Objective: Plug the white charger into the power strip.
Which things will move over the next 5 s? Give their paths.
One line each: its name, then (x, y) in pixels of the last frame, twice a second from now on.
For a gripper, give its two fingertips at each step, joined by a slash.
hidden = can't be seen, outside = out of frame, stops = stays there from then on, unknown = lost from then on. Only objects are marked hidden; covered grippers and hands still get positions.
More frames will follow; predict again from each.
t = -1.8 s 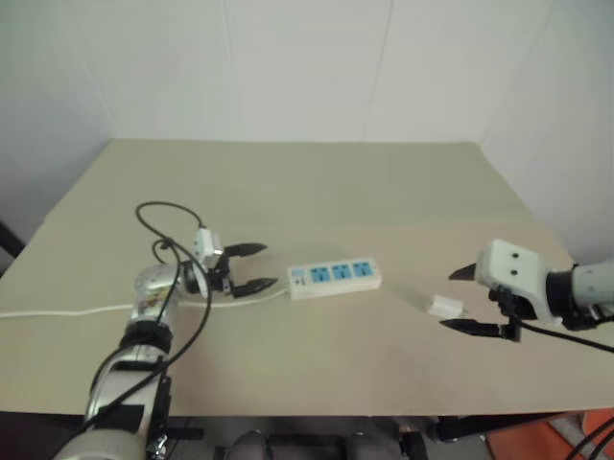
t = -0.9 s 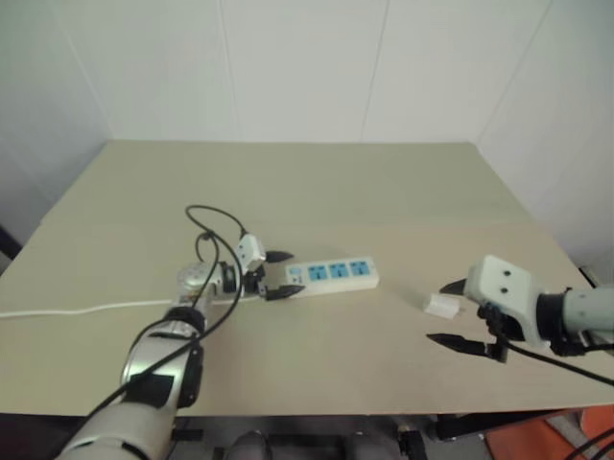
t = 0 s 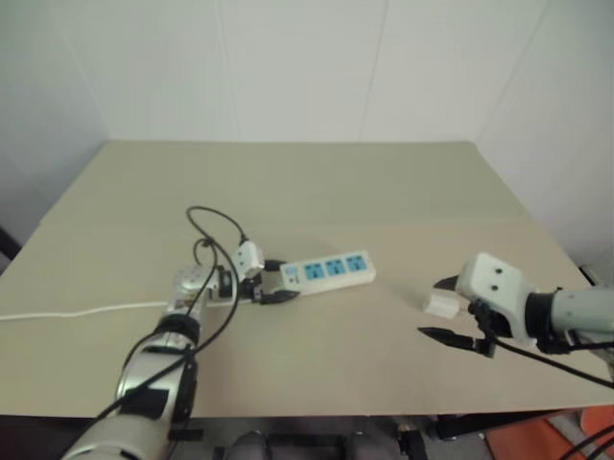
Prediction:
white power strip with blue sockets: (328, 273) (316, 282) (310, 290) (310, 290) (311, 292) (312, 292) (312, 292) (322, 304) (327, 309) (328, 310) (328, 314)
left gripper: (289, 264)/(300, 292) (280, 273)/(297, 301) (277, 279)/(302, 306) (267, 281)/(287, 310) (276, 285)/(295, 315) (277, 287)/(295, 313) (279, 286)/(295, 310) (287, 291)/(297, 320) (292, 294)/(299, 324) stops
right gripper: (433, 286)/(416, 329) (422, 287)/(408, 328) (412, 287)/(399, 328) (416, 287)/(402, 328) (419, 288)/(405, 328) (420, 286)/(405, 325) (420, 284)/(405, 322) (430, 284)/(423, 314) (432, 285)/(428, 315) (434, 291)/(428, 313) (431, 286)/(424, 301)

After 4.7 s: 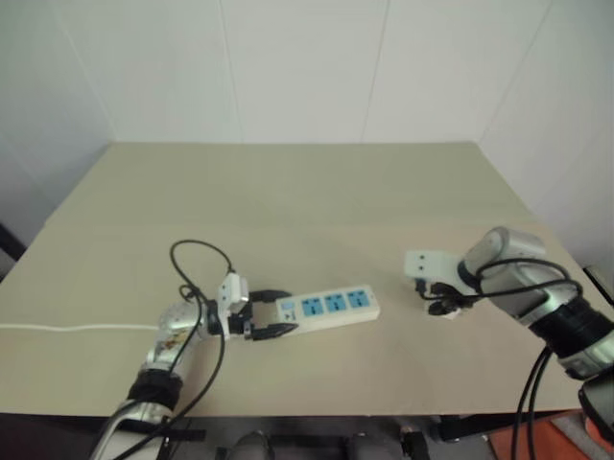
white charger: (444, 307) (438, 289) (367, 256) (333, 265) (319, 285) (314, 294) stops
right gripper: (436, 294)/(429, 310) (428, 280)/(420, 294) (362, 240)/(357, 257) (327, 249)/(323, 265) (313, 269)/(309, 285) (310, 280)/(305, 294) (311, 278)/(305, 292) (311, 279)/(306, 293) (311, 280)/(306, 295) stops

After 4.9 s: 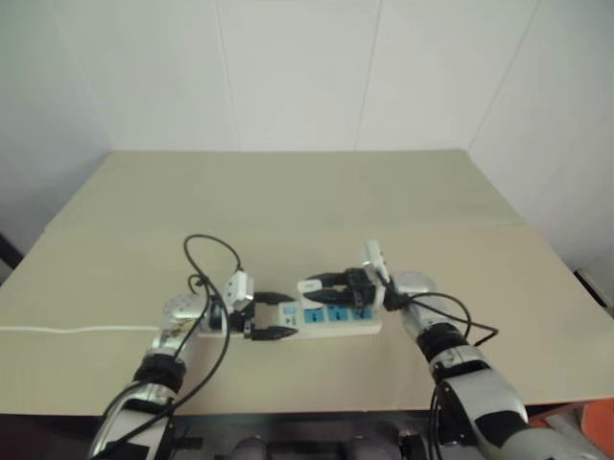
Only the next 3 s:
right gripper: (305, 280)/(302, 295) (309, 282)/(305, 298) (311, 285)/(307, 300) (309, 287)/(305, 302) (310, 287)/(307, 306) (319, 280)/(316, 314) (333, 275)/(332, 312)

